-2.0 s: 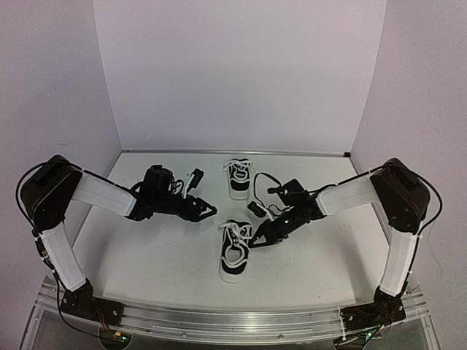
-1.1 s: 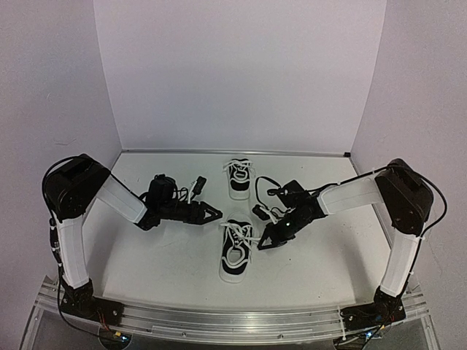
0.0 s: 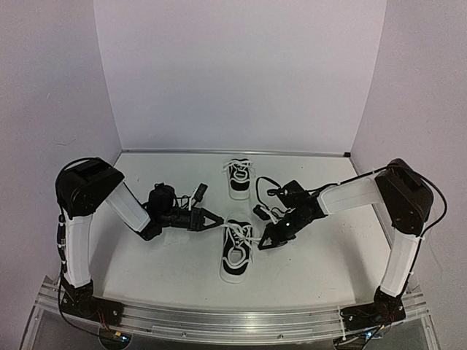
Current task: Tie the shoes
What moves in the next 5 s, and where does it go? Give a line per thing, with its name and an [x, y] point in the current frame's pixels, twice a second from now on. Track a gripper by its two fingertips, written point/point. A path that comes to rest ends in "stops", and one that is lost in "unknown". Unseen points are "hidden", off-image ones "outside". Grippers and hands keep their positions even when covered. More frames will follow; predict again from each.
left gripper: [224, 222]/[224, 219] [223, 221]/[223, 218] [218, 218]/[218, 215] [212, 215]/[212, 212] [209, 214]/[209, 211] [218, 226]/[218, 223] [227, 235]/[228, 232] [229, 232]/[230, 230] [232, 228]/[233, 224] [234, 227]/[235, 224] [235, 231]/[236, 228]

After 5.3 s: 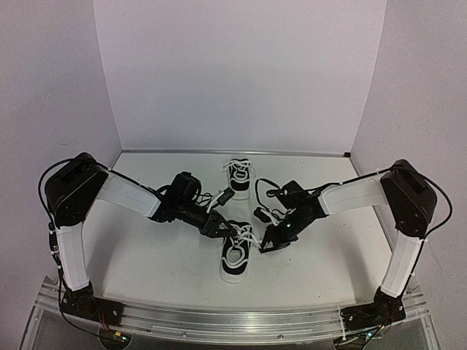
left gripper: [236, 234]/[237, 231] [233, 233]/[233, 230] [227, 225]/[228, 223] [223, 224]/[224, 222] [220, 223]/[220, 221] [215, 219]/[215, 217] [207, 219]/[208, 217] [206, 223]/[207, 221] [212, 249]/[214, 245] [207, 234]/[201, 219] [221, 230]/[219, 217]
right gripper: [261, 252]/[260, 249] [261, 252]/[260, 249] [262, 249]/[260, 246] [262, 246]/[260, 243] [261, 238]/[260, 236] [260, 239]/[259, 236] [255, 245]/[253, 242] [252, 243]/[250, 239] [254, 244]/[252, 241] stops

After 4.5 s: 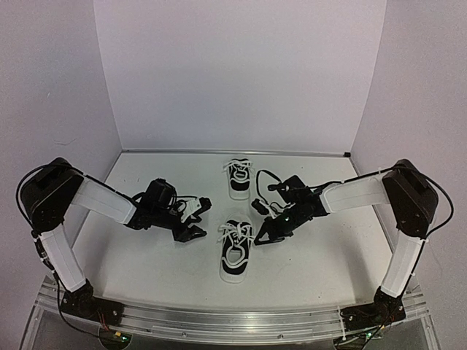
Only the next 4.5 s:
left gripper: [207, 234]/[201, 219] [221, 230]/[219, 217] [228, 229]/[226, 221] [219, 223]/[218, 220] [212, 218]/[211, 216] [208, 217]/[207, 215] [207, 218]/[206, 217] [212, 222]/[209, 218] [182, 164]/[184, 162] [181, 207]/[182, 204]
right gripper: [255, 245]/[254, 242] [255, 245]/[254, 242] [256, 245]/[255, 242] [258, 246]/[256, 243] [260, 244]/[259, 241] [262, 242]/[261, 239] [263, 241]/[261, 238] [251, 227]/[249, 223] [277, 184]/[277, 179] [279, 231]/[279, 227]

